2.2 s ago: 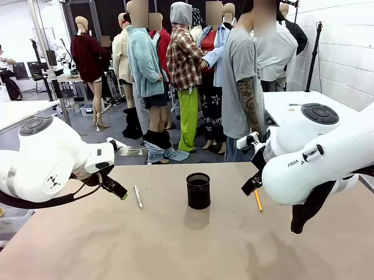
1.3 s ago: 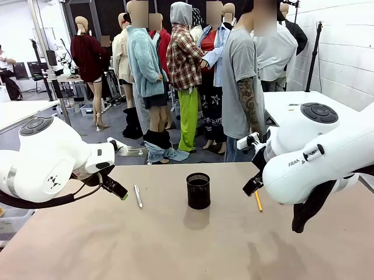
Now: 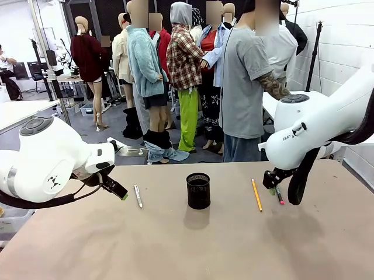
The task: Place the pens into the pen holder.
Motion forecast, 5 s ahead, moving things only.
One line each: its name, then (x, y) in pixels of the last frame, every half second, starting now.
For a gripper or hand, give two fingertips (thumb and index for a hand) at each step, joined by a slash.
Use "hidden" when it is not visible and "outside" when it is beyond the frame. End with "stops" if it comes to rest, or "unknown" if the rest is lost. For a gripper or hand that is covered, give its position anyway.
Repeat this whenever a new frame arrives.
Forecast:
black marker with red end: (279, 192) (279, 192) (279, 192) (279, 192) (279, 192) (275, 185) (264, 166) (235, 153) (205, 147) (193, 161) (189, 169)
hand on the left: (297, 102)/(302, 106) (295, 103)/(300, 106) (288, 90)/(292, 94) (281, 79)/(284, 83) (288, 89)/(292, 93) (293, 99)/(299, 102) (284, 91)/(288, 95) (277, 86)/(281, 90) (272, 82)/(276, 86) (287, 97)/(291, 99) (285, 90)/(290, 92)
hand on the right: outside outside outside (278, 75)/(283, 80) (276, 79)/(280, 82) (274, 80)/(277, 84) (275, 80)/(278, 84) (271, 81)/(275, 85) (268, 81)/(272, 86) outside outside
robot's right gripper: (295, 185)/(273, 193) (298, 197)/(274, 201) (294, 195)/(270, 198) (288, 195)/(270, 197) (283, 195)/(276, 196) (283, 197)/(280, 198) (271, 170)/(268, 171) (230, 153)/(229, 153) (205, 152)/(204, 153) (191, 169)/(190, 169) (192, 174)/(191, 174)

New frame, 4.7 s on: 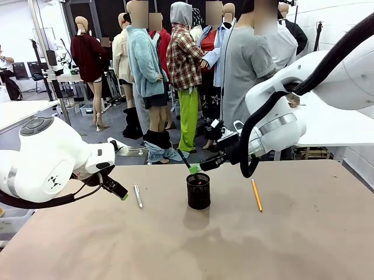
black marker with red end: (189, 167) (189, 171) (188, 171) (191, 164) (193, 166) (192, 172) (194, 184) (195, 188) stops
yellow pencil: hidden hidden hidden (264, 83) (232, 91) (219, 97) (200, 101) (180, 103) (182, 102) (190, 102) (199, 101)
dark pen with blue end: hidden hidden hidden (265, 83) (232, 90) (218, 98) (199, 102) (180, 103) (182, 102) (189, 101) (198, 101)
hand on the left: (294, 105)/(299, 105) (279, 80)/(283, 84) (278, 79)/(282, 83) (265, 80)/(269, 85) (231, 86)/(236, 91) (217, 91)/(223, 99) (199, 96)/(205, 103) (181, 97)/(186, 104) (183, 96)/(188, 101) (190, 94)/(196, 98) (198, 94)/(205, 99)
hand on the right: outside outside outside (268, 82)/(261, 87) (231, 87)/(225, 94) (218, 90)/(212, 107) (201, 102)/(192, 110) (181, 102)/(172, 108) (181, 100)/(173, 106) (187, 99)/(179, 105) (196, 99)/(187, 105)
robot's right gripper: (191, 171)/(191, 172) (191, 175)/(191, 176) (190, 174)/(189, 174) (193, 167)/(193, 167) (194, 169)/(194, 170) (193, 173)/(193, 174) (195, 167)/(193, 171) (215, 149)/(212, 153) (259, 146)/(253, 150) (290, 152)/(276, 157) (283, 160)/(263, 164)

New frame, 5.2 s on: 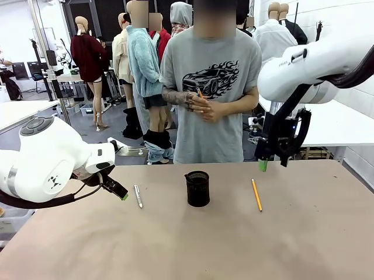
yellow pencil: (257, 195) (257, 195) (257, 195) (257, 195) (257, 195) (257, 195) (257, 195) (256, 197) (252, 183) (241, 159) (221, 129)
yellow pencil: (204, 101) (184, 105) (196, 160) (200, 169) (203, 177) (205, 182) stops
dark pen with blue end: (202, 102) (186, 109) (195, 163) (197, 173) (199, 182) (200, 187) stops
hand on the left: (203, 97)/(209, 104) (185, 101)/(189, 111) (197, 153)/(198, 167) (182, 157)/(179, 166) (167, 160)/(160, 165) (157, 163)/(150, 166) (156, 164)/(151, 169) (155, 164)/(151, 170) (160, 164)/(158, 170) (166, 163)/(163, 170) (168, 163)/(166, 170)
hand on the right: (202, 102)/(194, 108) (202, 113)/(200, 129) (212, 127)/(211, 141) (220, 140)/(220, 151) (227, 154)/(229, 162) (229, 162)/(232, 168) (221, 162)/(224, 169) (218, 162)/(221, 169) (223, 162)/(226, 169) (227, 162)/(230, 169) (229, 162)/(232, 169)
robot's right gripper: (284, 167)/(263, 171) (279, 184)/(257, 190) (274, 196)/(251, 202) (270, 198)/(247, 202) (268, 196)/(246, 200) (267, 199)/(246, 202) (260, 198)/(249, 199) (257, 199)/(255, 199) (255, 192)/(254, 192) (243, 156)/(241, 156) (222, 132)/(221, 132)

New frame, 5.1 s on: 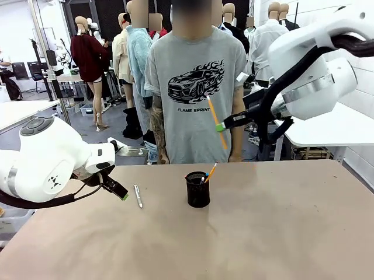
yellow pencil: (217, 123) (204, 122) (200, 127) (196, 133) (193, 141) (194, 150) (193, 155) (193, 158) (193, 161) (193, 167) (192, 175)
robot's right gripper: (217, 128)/(215, 128) (205, 135)/(204, 135) (199, 131)/(198, 132) (196, 140)/(196, 141) (193, 148)/(193, 149) (194, 157)/(194, 157) (193, 161)/(193, 162) (192, 163)/(193, 164) (193, 165)/(194, 166) (193, 167)/(194, 168) (193, 167)/(194, 169)

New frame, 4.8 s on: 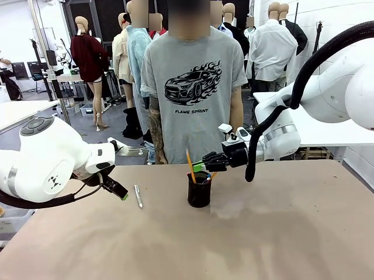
yellow pencil: (192, 173) (192, 180) stops
robot's left gripper: (125, 197)/(108, 186) (125, 197)/(108, 186) (125, 197)/(108, 186) (125, 197)/(108, 186) (125, 197)/(108, 186) (125, 197)/(108, 186) (125, 197)/(108, 186) (125, 198)/(107, 187) (136, 191)/(114, 185) (151, 199)/(129, 195) (148, 196)/(126, 195)
robot's right gripper: (192, 167)/(194, 169) (193, 167)/(194, 169) (200, 146)/(201, 149) (230, 128)/(231, 131) (268, 131)/(266, 133) (289, 151)/(286, 153) (315, 157)/(304, 160) (326, 161)/(304, 169) (327, 157)/(305, 165) stops

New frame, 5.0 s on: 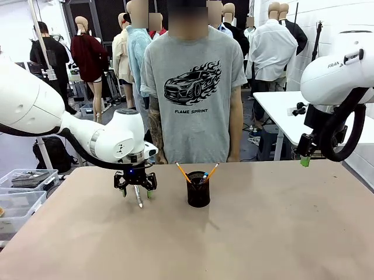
silver and white pen: (138, 197) (138, 197) (138, 197) (136, 197) (136, 189) (137, 180) (152, 162) (150, 162) (156, 146) (170, 141) (183, 143)
robot's left gripper: (148, 196)/(126, 195) (147, 195)/(126, 194) (143, 196)/(132, 195) (138, 196)/(136, 196) (138, 194)/(135, 194) (141, 178)/(139, 177) (154, 162)/(153, 161) (152, 162)/(151, 161) (160, 145)/(159, 144) (174, 141)/(174, 140) (189, 145)/(189, 144)

